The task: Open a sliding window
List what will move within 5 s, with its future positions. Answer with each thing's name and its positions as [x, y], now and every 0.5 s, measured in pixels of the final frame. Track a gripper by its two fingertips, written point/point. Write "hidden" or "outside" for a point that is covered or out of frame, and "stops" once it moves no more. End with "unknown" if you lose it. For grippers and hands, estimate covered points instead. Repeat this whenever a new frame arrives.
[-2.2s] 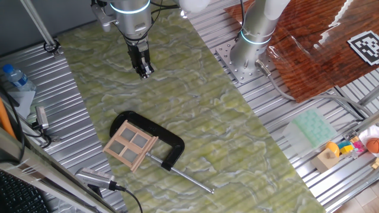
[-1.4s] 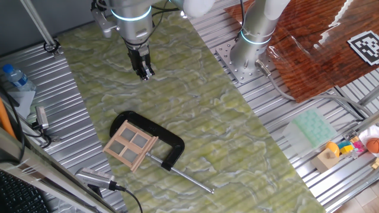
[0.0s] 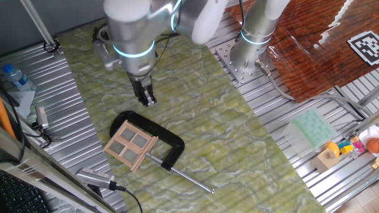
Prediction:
gripper: [146, 106]/[146, 106] [141, 114]/[141, 114] [141, 125]/[141, 125] [141, 125]/[141, 125] [141, 126]/[141, 126] [141, 129]/[141, 129] [141, 131]/[141, 131] [139, 133]/[139, 133] [138, 135]/[138, 135] [137, 138]/[137, 138] [137, 139]/[137, 139]

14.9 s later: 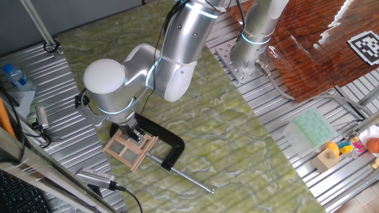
wooden sliding window sash: [137, 140] [134, 138] [133, 138] [132, 137] [131, 136] stops
gripper: [135, 138]/[135, 138] [133, 137]/[133, 137] [132, 136]/[132, 136] [131, 134]/[131, 134] [130, 133]/[130, 133] [127, 130]/[127, 130] [126, 130]/[126, 130] [128, 129]/[128, 129] [132, 126]/[132, 126] stops

